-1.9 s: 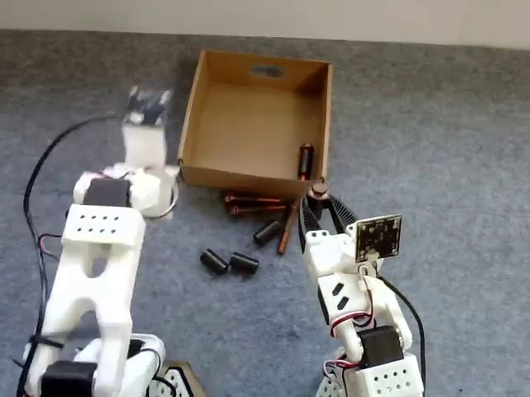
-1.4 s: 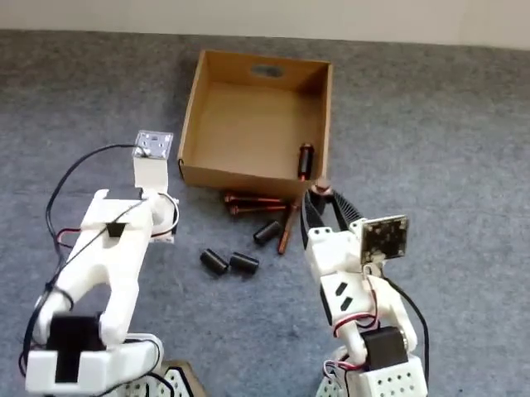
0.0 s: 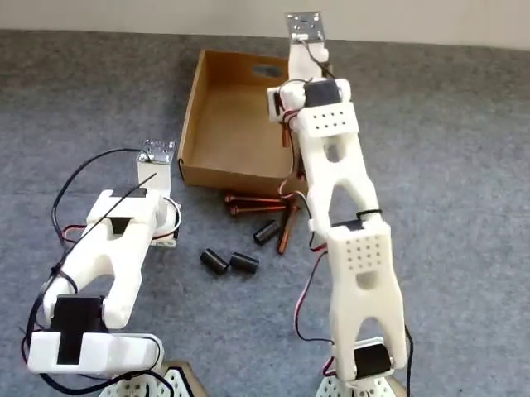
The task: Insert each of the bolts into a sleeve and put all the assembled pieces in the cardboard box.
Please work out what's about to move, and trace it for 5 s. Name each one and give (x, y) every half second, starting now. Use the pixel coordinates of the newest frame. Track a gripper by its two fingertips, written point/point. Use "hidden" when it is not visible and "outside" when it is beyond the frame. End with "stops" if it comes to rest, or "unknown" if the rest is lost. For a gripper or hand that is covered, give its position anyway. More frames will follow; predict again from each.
copper bolt: (286, 127) hidden hidden hidden hidden hidden (287, 160) stops
right gripper: (281, 119)/(296, 119) (281, 136)/(296, 136) (282, 154)/(296, 153) (282, 156)/(297, 155) (282, 157)/(298, 156) (275, 150)/(299, 148) (300, 132)/(319, 132) (323, 130)/(341, 132) (324, 148)/(339, 147) (321, 148)/(335, 147) (321, 141)/(334, 141)

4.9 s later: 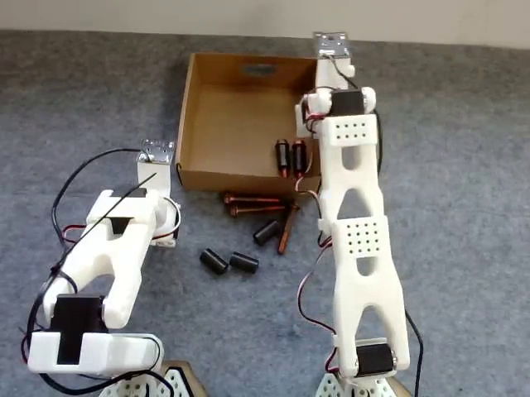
right gripper: (317, 146)/(330, 146) (335, 122)/(349, 122) (354, 99)/(369, 101) (317, 171)/(332, 168) (275, 228)/(292, 220) (264, 236)/(285, 226) (260, 237)/(280, 226) (259, 238)/(276, 229) (261, 234)/(278, 224) (262, 230)/(280, 219) (258, 236)/(277, 223)

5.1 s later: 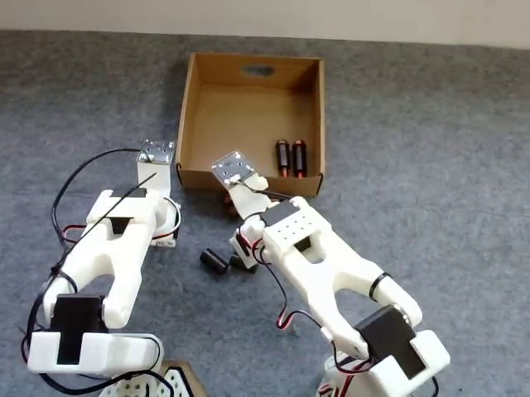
right gripper: (258, 237)/(277, 224) (256, 237)/(277, 225) (255, 238)/(277, 226) (253, 238)/(274, 227) (252, 247)/(268, 239) (253, 250)/(267, 242) (288, 243)/(302, 236) (325, 242)/(339, 235) (335, 265)/(349, 257) (336, 265)/(351, 261) (338, 258)/(353, 259)

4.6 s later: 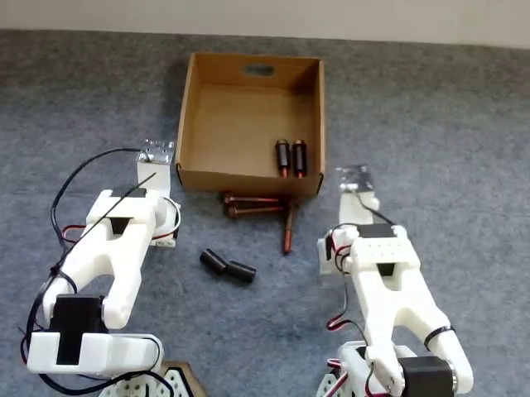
right gripper: (337, 264)/(352, 262) (338, 256)/(353, 258) (336, 254)/(350, 249) (335, 245)/(349, 237) (332, 242)/(346, 239) (328, 239)/(342, 240) (327, 239)/(341, 243) (334, 251)/(349, 253) (341, 262)/(356, 262) (352, 282)/(367, 280) (354, 289)/(369, 286)

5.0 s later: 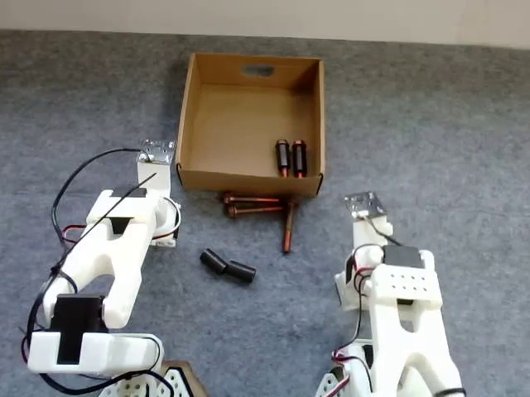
left gripper: (157, 235)/(169, 235) (157, 235)/(169, 235) (157, 235)/(169, 235) (157, 236)/(170, 236) (157, 236)/(170, 236) (157, 236)/(170, 236) (160, 236)/(172, 236) (164, 236)/(176, 237) (194, 238)/(207, 240) (244, 233)/(264, 238) (269, 228)/(296, 234)
right gripper: (354, 289)/(369, 286) (353, 297)/(368, 293) (352, 293)/(367, 290) (345, 282)/(359, 278) (334, 270)/(348, 265) (334, 272)/(348, 266) (342, 265)/(356, 262) (354, 253)/(369, 254) (362, 246)/(376, 250) stops

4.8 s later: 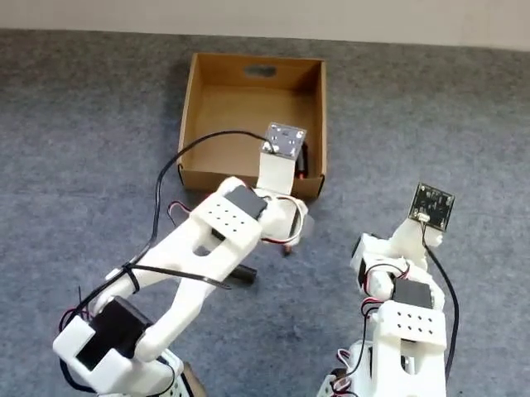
copper bolt: (291, 227) (291, 227) (286, 229) (279, 237) (276, 246) (276, 243) (277, 241) (279, 250) (280, 269) (279, 271) (274, 261)
left gripper: (267, 227)/(292, 232) (271, 230)/(303, 238) (275, 230)/(300, 237) (275, 232)/(286, 236) (274, 238)/(284, 242) (273, 236)/(283, 239) (274, 234)/(284, 238) (277, 243)/(287, 248) (280, 261)/(289, 268) (278, 263)/(286, 269) (273, 253)/(281, 259)

